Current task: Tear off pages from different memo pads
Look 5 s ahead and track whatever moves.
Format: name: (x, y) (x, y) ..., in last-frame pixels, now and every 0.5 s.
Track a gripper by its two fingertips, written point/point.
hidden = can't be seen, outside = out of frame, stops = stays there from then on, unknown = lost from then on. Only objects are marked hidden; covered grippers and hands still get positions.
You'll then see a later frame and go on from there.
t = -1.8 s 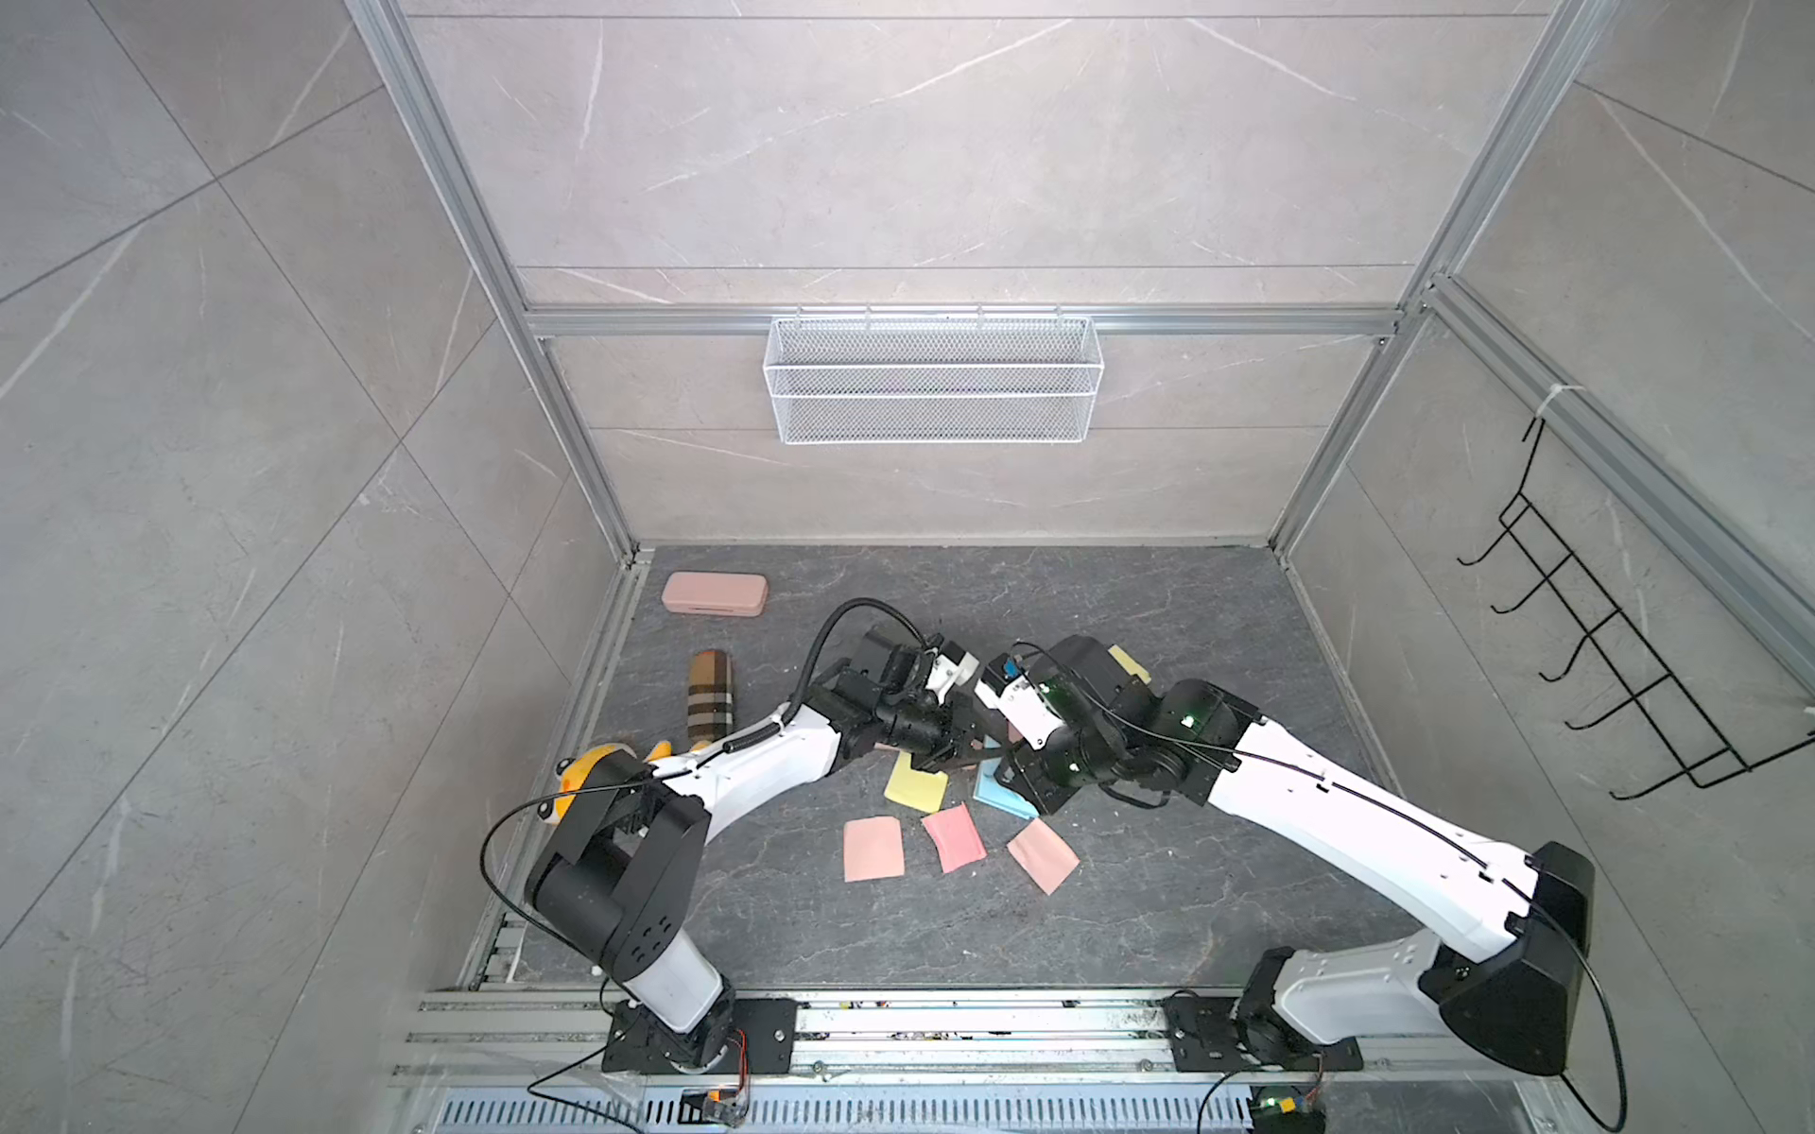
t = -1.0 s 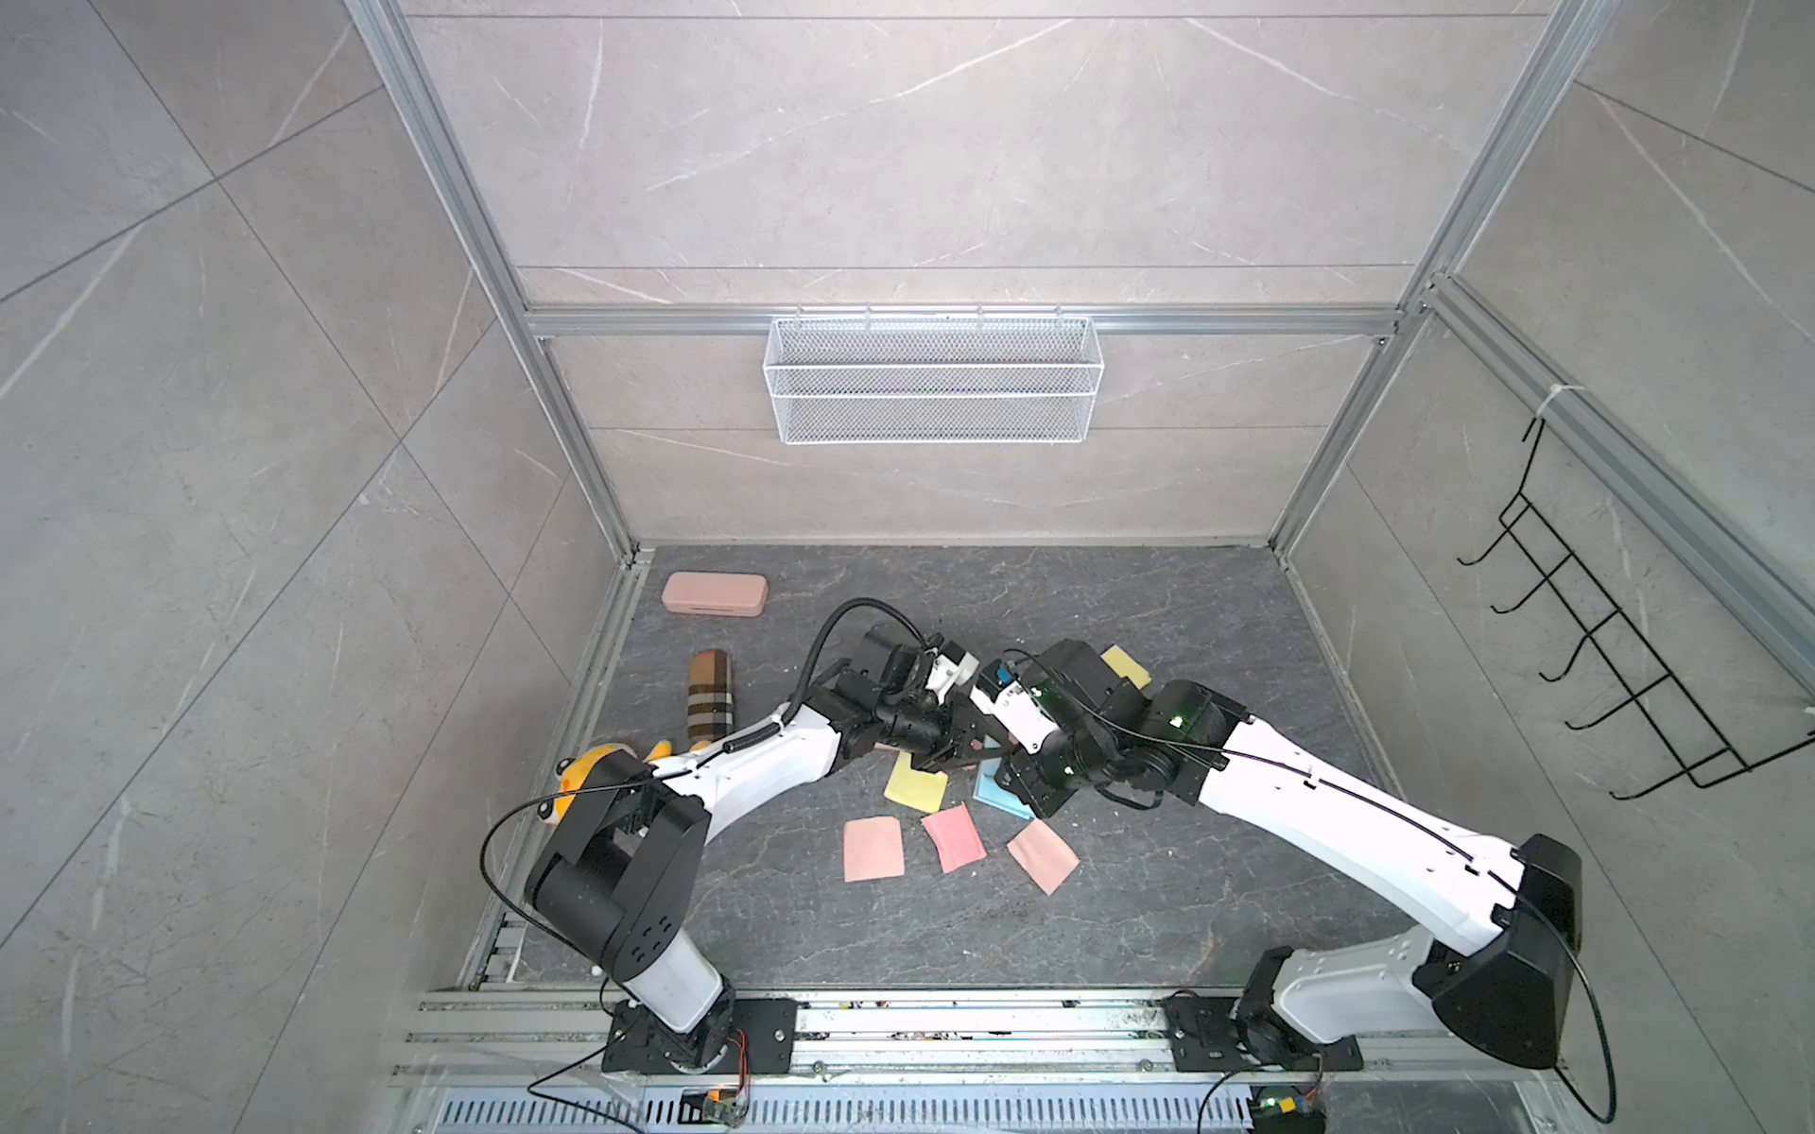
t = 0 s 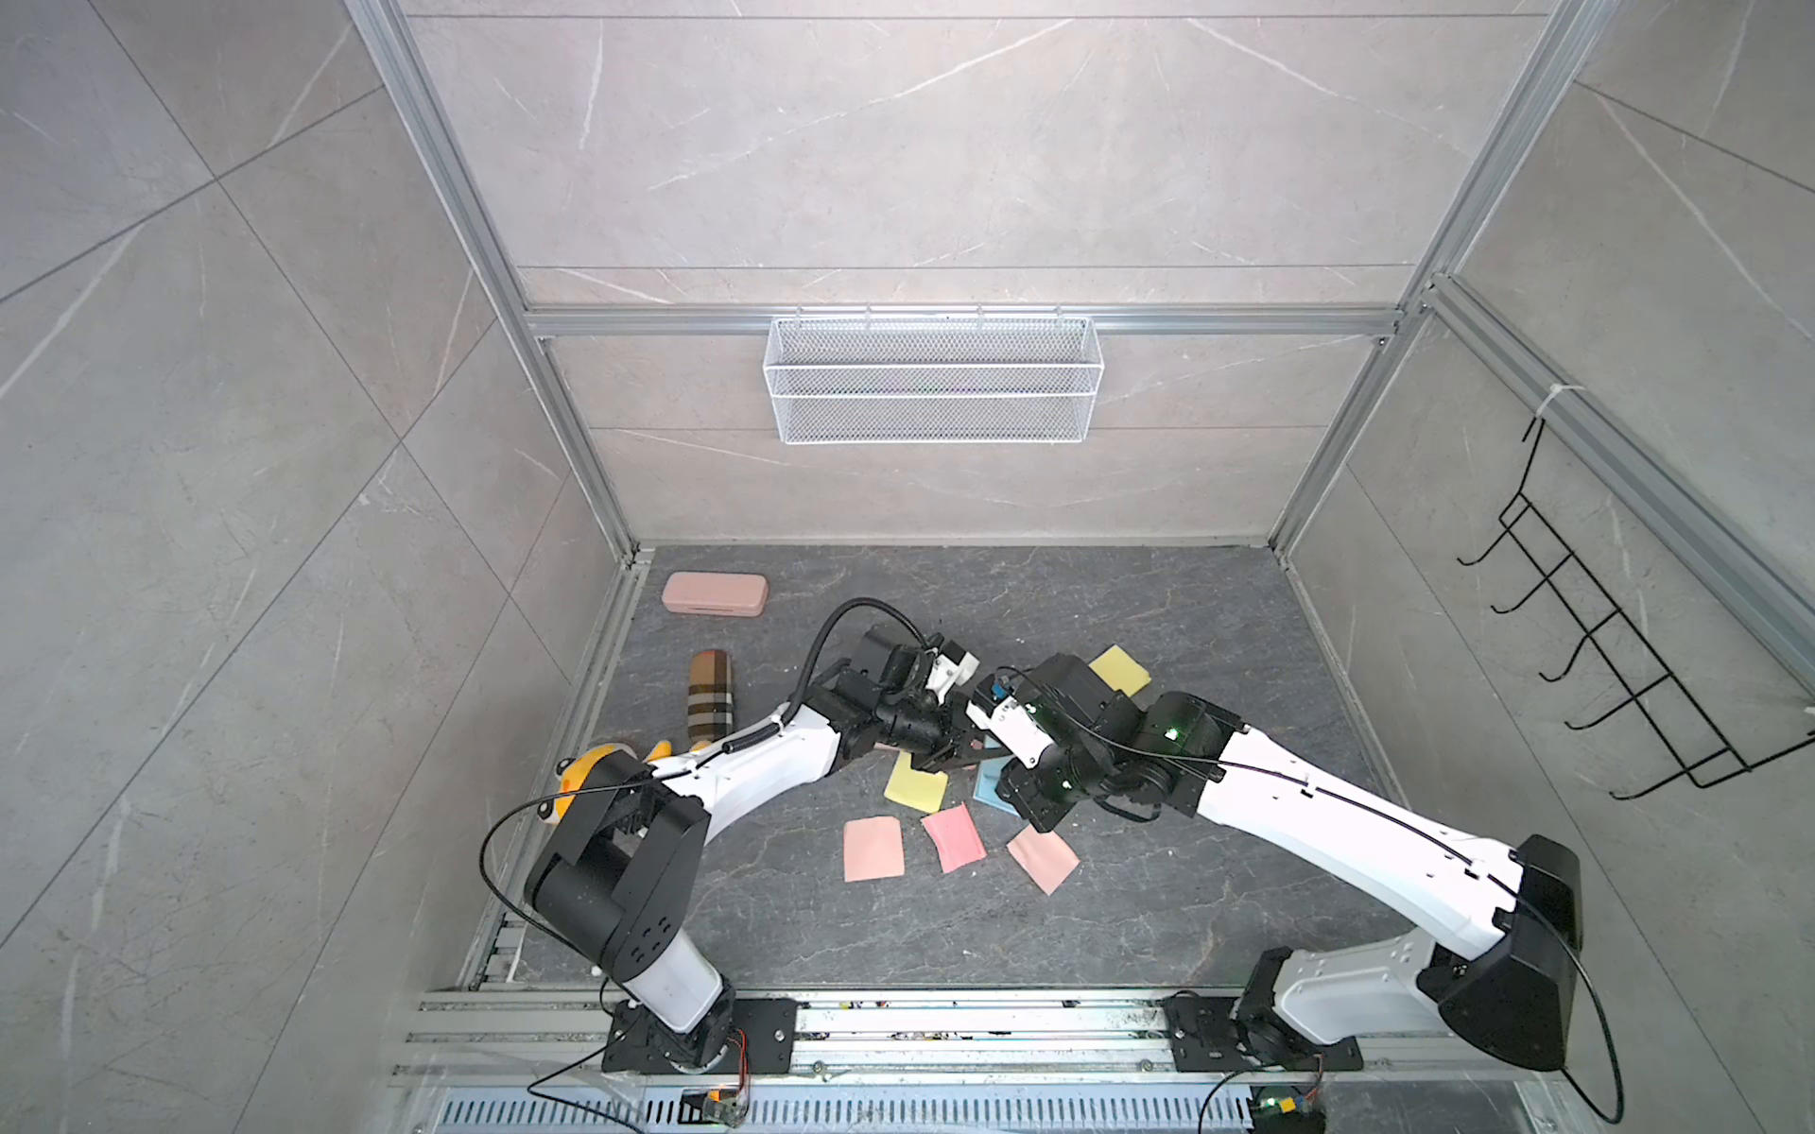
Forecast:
robot's right gripper: (999, 794)/(1009, 784) (997, 793)/(1002, 789) (995, 790)/(1010, 778) (1004, 798)/(1016, 783) (1003, 798)/(1015, 784) (1005, 790)/(1010, 784) (1001, 792)/(1012, 779) (1017, 770)/(1018, 769) (1023, 772)/(1042, 756) (1014, 801)/(1032, 782) (1023, 785)/(1030, 779)

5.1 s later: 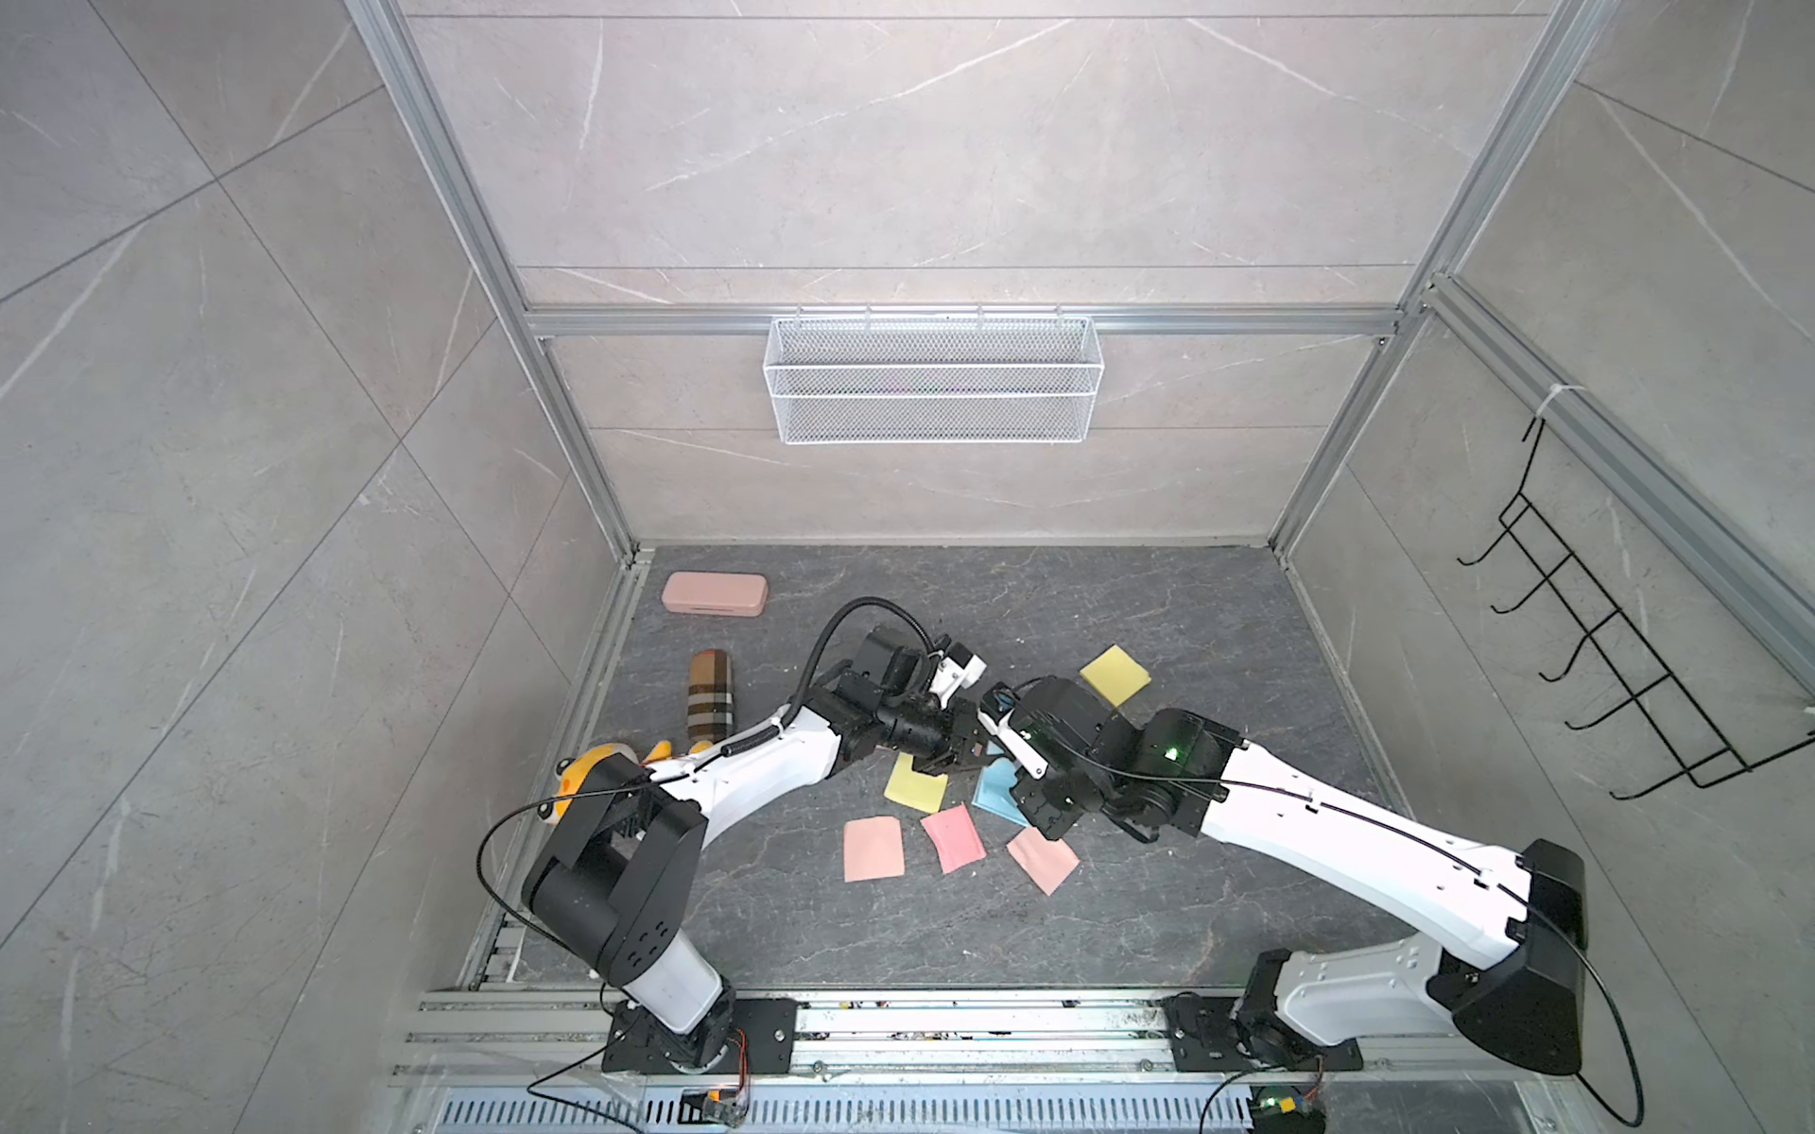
blue memo pad: (1004, 788) hidden hidden (973, 754) (998, 737) (1001, 717) (1050, 734) (1099, 750) stops
blue memo page: (1004, 791) hidden hidden hidden hidden hidden hidden (1174, 811) (1147, 851) stops
robot's left gripper: (1009, 759)/(1013, 757) (1010, 758)/(1013, 756) (970, 737)/(989, 723) (959, 748)/(983, 749) (991, 745)/(992, 745) (982, 740)/(984, 739) (1064, 745)/(1067, 743) (1094, 778)/(1114, 763) (1066, 769)/(1095, 753) (1041, 659)/(1072, 650) (1067, 676)/(1102, 673)
robot's right gripper: (1022, 787)/(1029, 779) (1013, 777)/(1018, 770) (1013, 759)/(1014, 758) (1010, 729)/(1011, 728) (1035, 708)/(1036, 707) (1115, 677)/(1117, 676) (1170, 783)/(1172, 783) (1167, 785)/(1169, 785) (1137, 853)/(1149, 852) (1120, 771)/(1152, 786) (1135, 687)/(1158, 709)

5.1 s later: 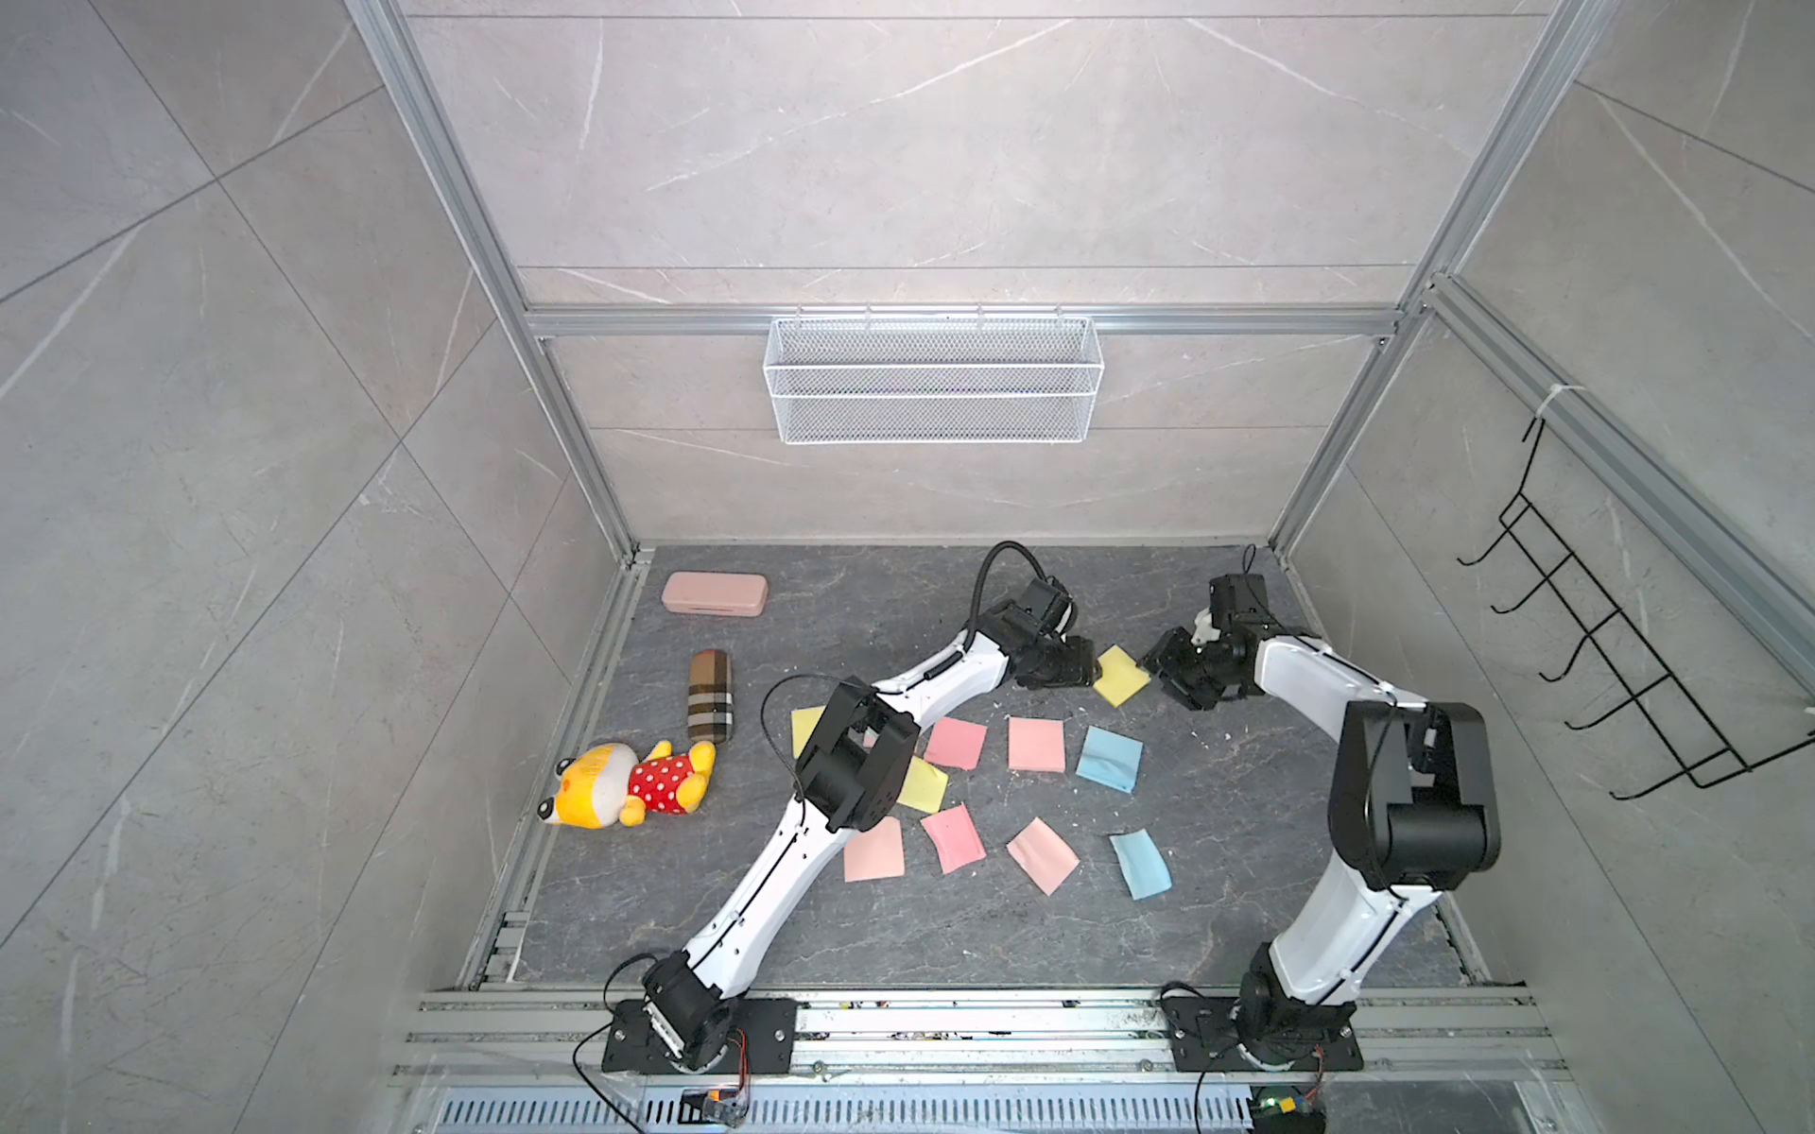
yellow memo pad: (1115, 675) (1115, 675) (1089, 689) (1086, 689) (1075, 686) (1075, 686) (1076, 684) (1077, 681) (1080, 672) (1054, 666) (1023, 686)
robot's left gripper: (1069, 677)/(1103, 674) (1080, 691)/(1112, 686) (1048, 680)/(1074, 673) (1059, 689)/(1083, 682) (1048, 688)/(1070, 681) (1025, 657)/(1052, 645) (1054, 694)/(1079, 688) (1054, 695)/(1074, 690) (1050, 693)/(1070, 688) (982, 677)/(1001, 653) (991, 687)/(1006, 662)
robot's right gripper: (1138, 665)/(1161, 687) (1119, 638)/(1145, 659) (1092, 680)/(1117, 701) (1098, 693)/(1108, 702) (1099, 695)/(1100, 695) (1093, 688)/(1108, 702) (1085, 699)/(1100, 711) (1083, 696)/(1099, 708) (1089, 689)/(1092, 691) (1060, 690)/(1061, 692) (1043, 713)/(1045, 715)

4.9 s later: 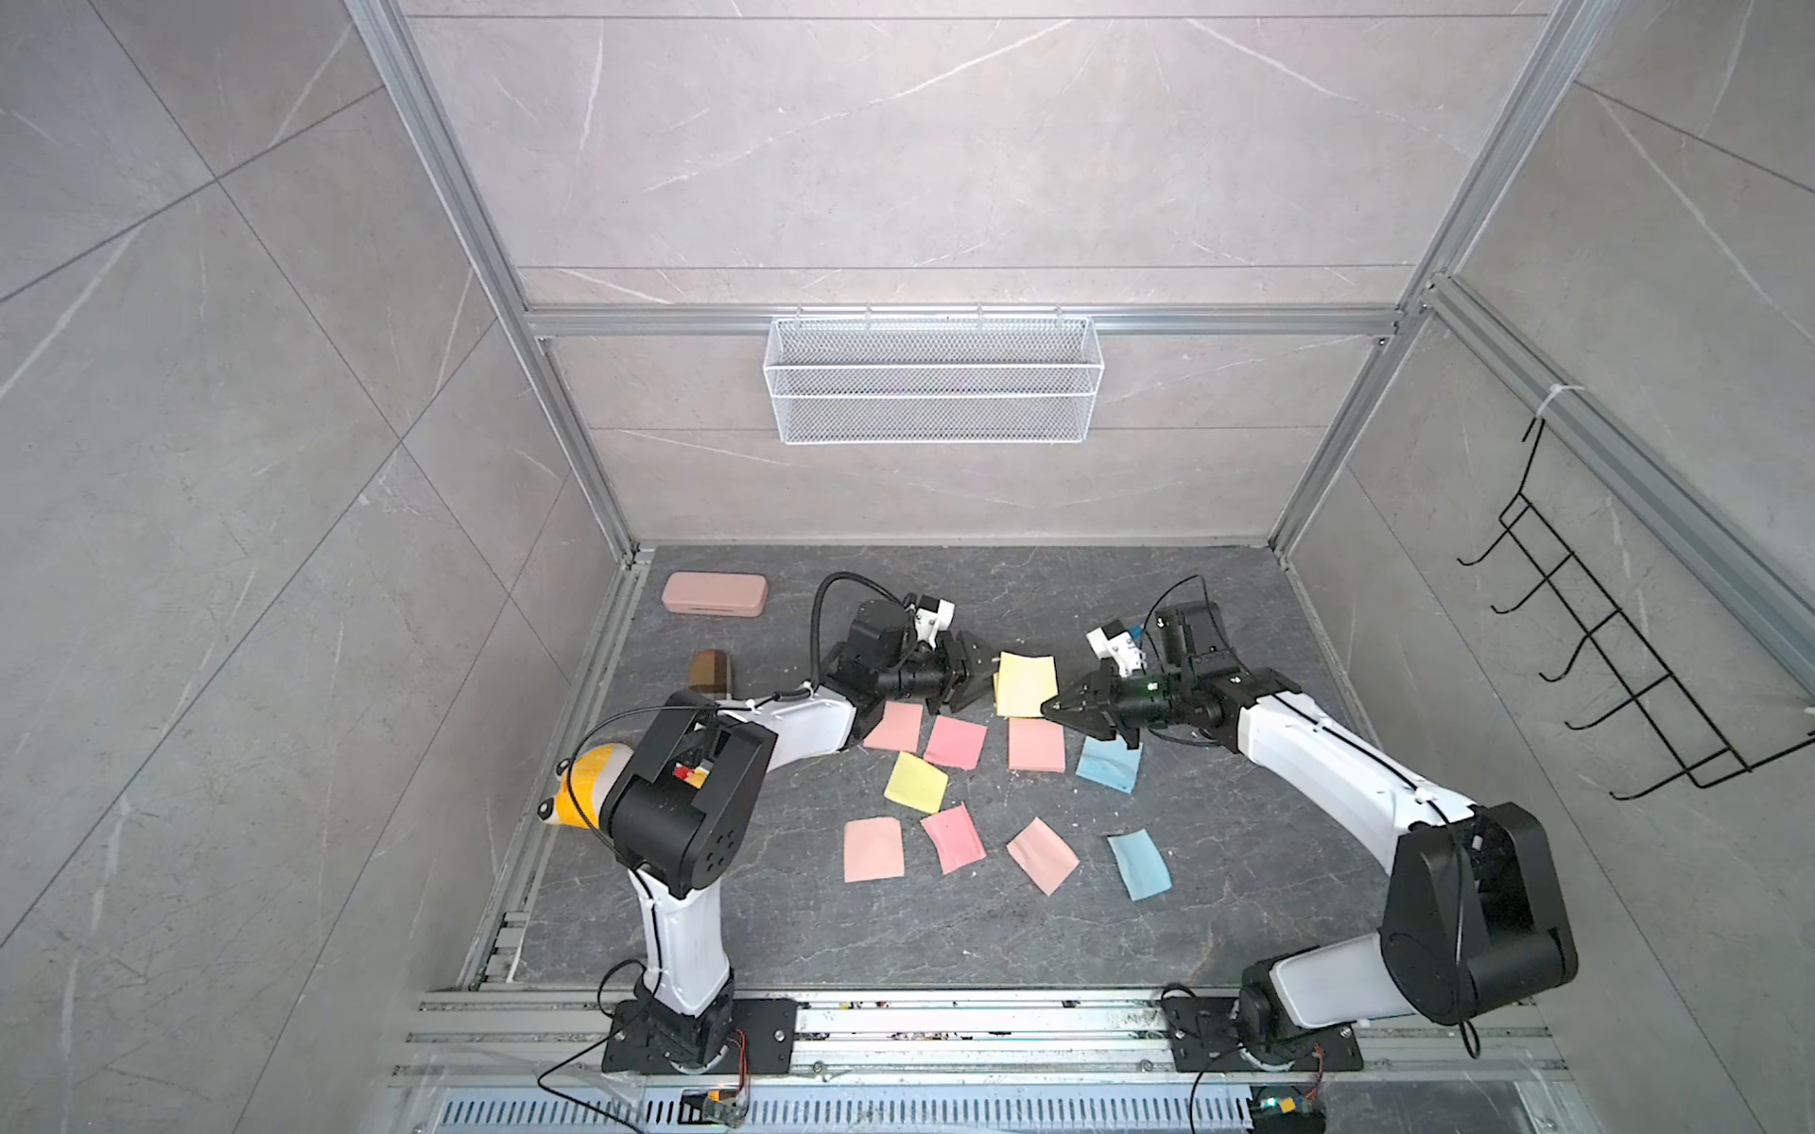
yellow memo pad: (1027, 686) (1007, 683) (993, 685) (978, 687) (973, 688) (1004, 686) (987, 675) (976, 695) (965, 681) (975, 673) (951, 686)
robot's left gripper: (1003, 680)/(1016, 660) (969, 683)/(987, 658) (961, 693)/(975, 677) (976, 705)/(977, 704) (953, 686)/(954, 684) (990, 682)/(991, 681) (966, 685)/(974, 662) (971, 683)/(975, 677) (958, 674)/(959, 673) (963, 671)/(968, 659) (941, 681)/(951, 656)
robot's right gripper: (1043, 711)/(1044, 713) (1032, 707)/(1033, 709) (1021, 735)/(1022, 736) (1017, 734)/(1020, 736) (1017, 728)/(1034, 745) (992, 704)/(1001, 718) (989, 694)/(990, 696) (984, 713)/(986, 715) (972, 722)/(982, 740) (976, 692)/(977, 694) (960, 713)/(961, 713)

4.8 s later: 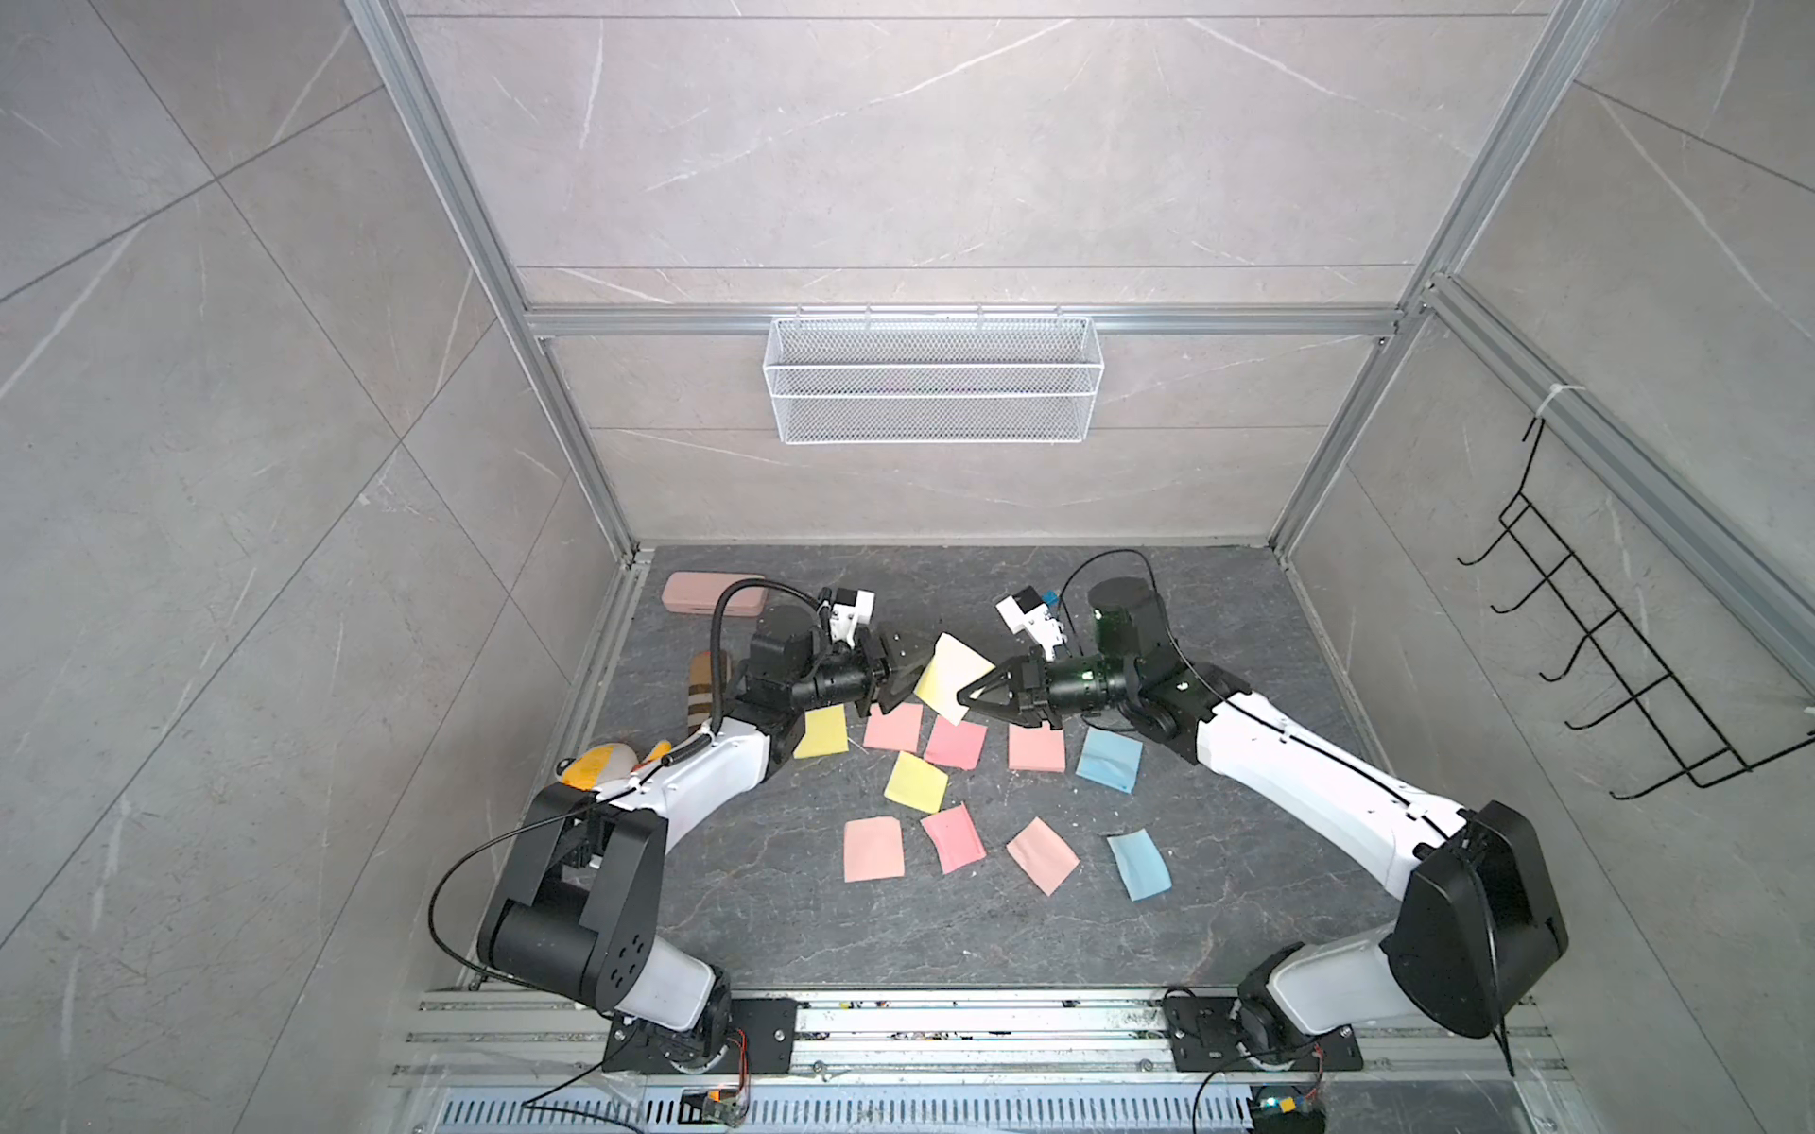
yellow memo pad: (953, 678) (947, 703) (942, 716) (938, 713) (938, 703) (948, 714) (960, 728) (969, 736) stops
robot's left gripper: (935, 673)/(946, 645) (923, 667)/(931, 640) (950, 699)/(956, 685) (942, 671)/(943, 670) (927, 678)/(927, 676) (943, 685)/(944, 683) (970, 697)/(971, 695) (982, 699)/(983, 697) (986, 706)/(988, 704) stops
robot's right gripper: (958, 701)/(959, 702) (961, 737)/(962, 738) (962, 739)/(963, 740) (959, 738)/(968, 749) (938, 729)/(952, 746) (951, 737)/(982, 717) (959, 762)/(987, 734) (969, 753)/(986, 735) (974, 758)/(985, 746) stops

